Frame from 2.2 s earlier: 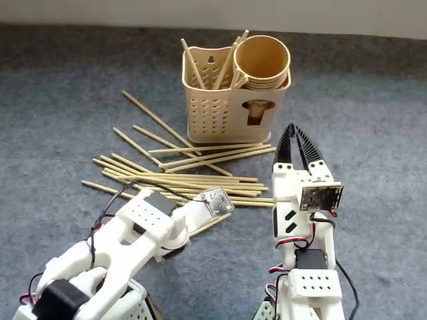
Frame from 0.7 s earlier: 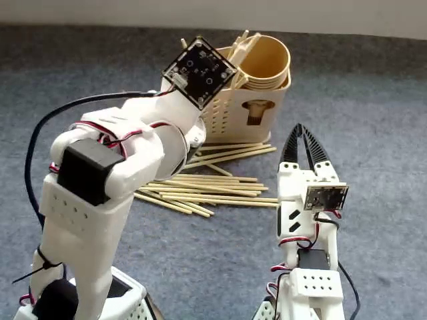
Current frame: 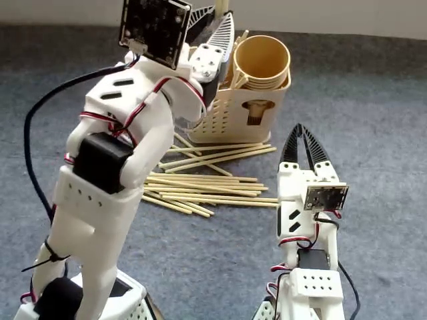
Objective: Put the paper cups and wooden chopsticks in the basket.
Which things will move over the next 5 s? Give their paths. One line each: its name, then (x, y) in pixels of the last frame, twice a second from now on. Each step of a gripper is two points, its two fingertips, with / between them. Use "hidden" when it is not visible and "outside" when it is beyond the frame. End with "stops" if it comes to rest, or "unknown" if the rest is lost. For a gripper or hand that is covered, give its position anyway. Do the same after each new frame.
wooden chopstick: (220, 17) (209, 30) (204, 51) (200, 73) (198, 81) stops
wooden chopstick: (223, 17) (211, 31) (206, 60) (200, 88) (197, 100) stops
left gripper: (215, 7)/(230, 12) (203, 15)/(217, 18) (184, 53)/(201, 58) (166, 91)/(185, 97) (156, 122)/(173, 131) (152, 148)/(164, 162) (148, 174)/(155, 192) (147, 184)/(151, 204) (148, 183)/(151, 203) (150, 185)/(153, 202) (149, 189)/(151, 200)

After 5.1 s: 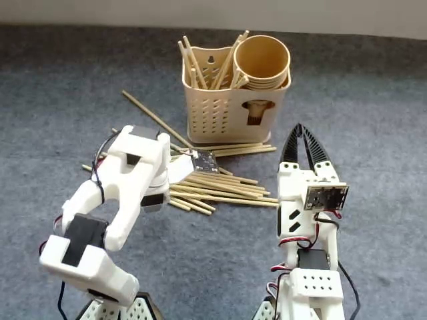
wooden chopstick: (135, 188) (135, 188) (136, 186) (134, 190) (132, 193) (140, 191) (154, 187) (159, 177) (164, 167) (169, 157) (194, 71)
left gripper: (149, 189)/(150, 199) (151, 184)/(154, 202) (153, 181)/(156, 199) (151, 187)/(153, 200) (150, 188)/(152, 202) (153, 186)/(155, 198) (157, 185)/(159, 192) (162, 173)/(165, 180) (167, 162)/(171, 169) (172, 151)/(177, 157) (194, 61)/(204, 64)

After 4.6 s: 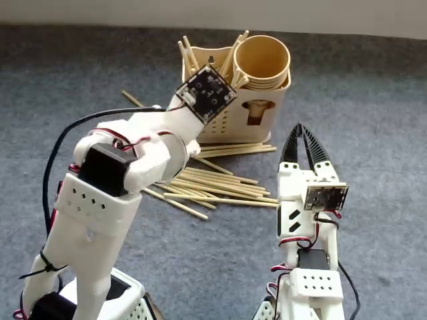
wooden chopstick: (177, 135) (198, 55) (189, 16) (187, 15) (211, 84) (217, 101) stops
left gripper: (178, 128)/(184, 134) (198, 44)/(209, 47) (183, 7)/(194, 8) (177, 0)/(190, 0) (171, 25)/(189, 27) (156, 87)/(171, 96) (136, 133)/(149, 146) (132, 161)/(143, 174) (141, 182)/(147, 198) (146, 187)/(150, 203) (149, 189)/(151, 204)

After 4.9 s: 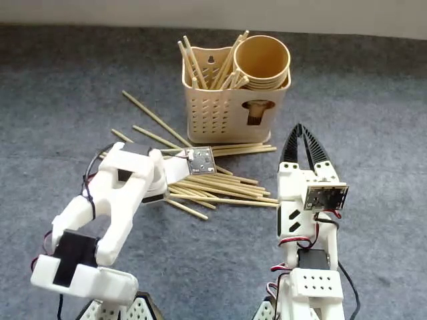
wooden chopstick: (156, 193) (152, 202) (152, 214) (146, 213) (151, 179) (159, 132) (163, 86) (173, 44) (201, 23) (194, 28) (197, 61)
wooden chopstick: (162, 184) (152, 191) hidden (149, 193) stops
left gripper: (149, 187)/(151, 203) (149, 199)/(151, 205) (149, 212)/(149, 218) (143, 211)/(144, 217) (147, 178)/(152, 183) (155, 131)/(162, 135) (159, 86)/(167, 87) (169, 44)/(178, 43) (196, 19)/(205, 19) (189, 20)/(199, 21) (179, 39)/(194, 42)

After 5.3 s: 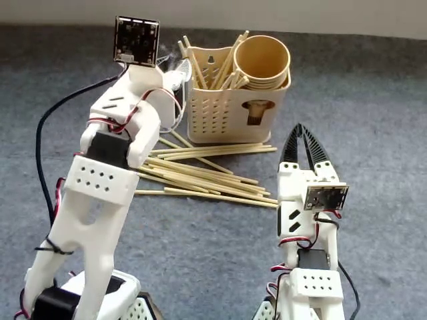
wooden chopstick: (221, 189) (221, 189) (221, 189) (221, 189) (219, 188) (218, 186) (216, 184) (196, 190) (185, 195) (188, 198) (188, 201)
wooden chopstick: (220, 197) (220, 197) (220, 197) (220, 197) (220, 190) (219, 182) (219, 174) stops
wooden chopstick: (149, 193) (149, 193) (149, 193) (149, 193) (145, 198) (141, 204) (137, 210) hidden hidden (102, 229) (102, 229)
wooden chopstick: (148, 177) (148, 177) (148, 177) (148, 177) (149, 179) (149, 180) (149, 181) hidden hidden (111, 236) (111, 236)
left gripper: (170, 57)/(188, 59) (145, 107)/(162, 113) (156, 168)/(167, 181) (164, 186)/(173, 201) (167, 187)/(174, 200) (169, 188)/(175, 198) (172, 189)/(175, 197) (151, 201)/(155, 209) (147, 204)/(151, 213) (168, 195)/(175, 207) (178, 193)/(185, 206)

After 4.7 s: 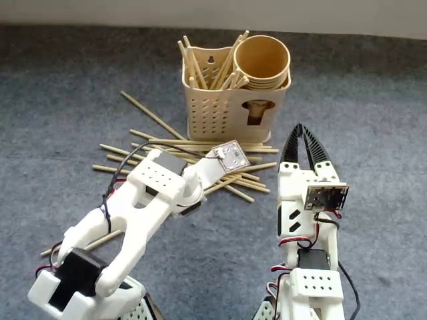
wooden chopstick: (202, 89) (202, 89) (202, 89) (202, 89) (202, 89) hidden (202, 89) hidden (211, 97) hidden (202, 89)
wooden chopstick: (189, 199) (187, 202) (183, 203) (173, 195) (188, 128) (194, 67) (190, 24) (189, 18) (190, 18) (194, 16) (208, 93)
left gripper: (176, 191)/(184, 204) (178, 195)/(184, 206) (179, 201)/(183, 207) (169, 193)/(173, 199) (183, 127)/(192, 131) (189, 65)/(201, 68) (185, 19)/(197, 20) (184, 13)/(195, 14) (186, 13)/(196, 15) (190, 11)/(200, 13) (203, 91)/(213, 94)

